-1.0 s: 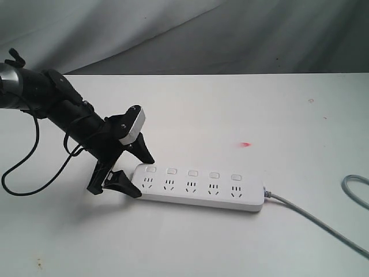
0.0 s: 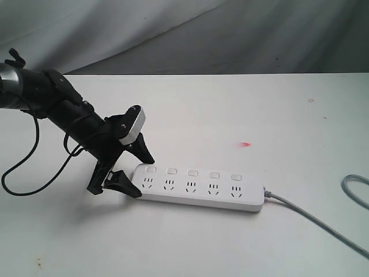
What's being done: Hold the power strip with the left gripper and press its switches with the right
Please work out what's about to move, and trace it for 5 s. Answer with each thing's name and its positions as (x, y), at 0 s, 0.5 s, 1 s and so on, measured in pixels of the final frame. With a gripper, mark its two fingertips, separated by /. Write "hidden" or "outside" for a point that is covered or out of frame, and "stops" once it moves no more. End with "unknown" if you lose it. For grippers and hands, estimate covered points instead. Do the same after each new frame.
robot's left gripper: (149, 164)/(140, 194) (149, 164)/(140, 194) (149, 164)/(140, 194) (149, 164)/(140, 194) (149, 164)/(140, 194) (149, 164)/(140, 194) (149, 164)/(140, 194) (149, 164)/(140, 194) (149, 163)/(138, 197) (140, 110)/(137, 133) (107, 18)/(107, 18)

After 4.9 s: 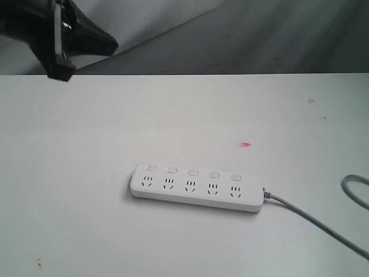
robot's left gripper: (116, 42)/(116, 42) outside outside outside outside outside outside outside outside stops

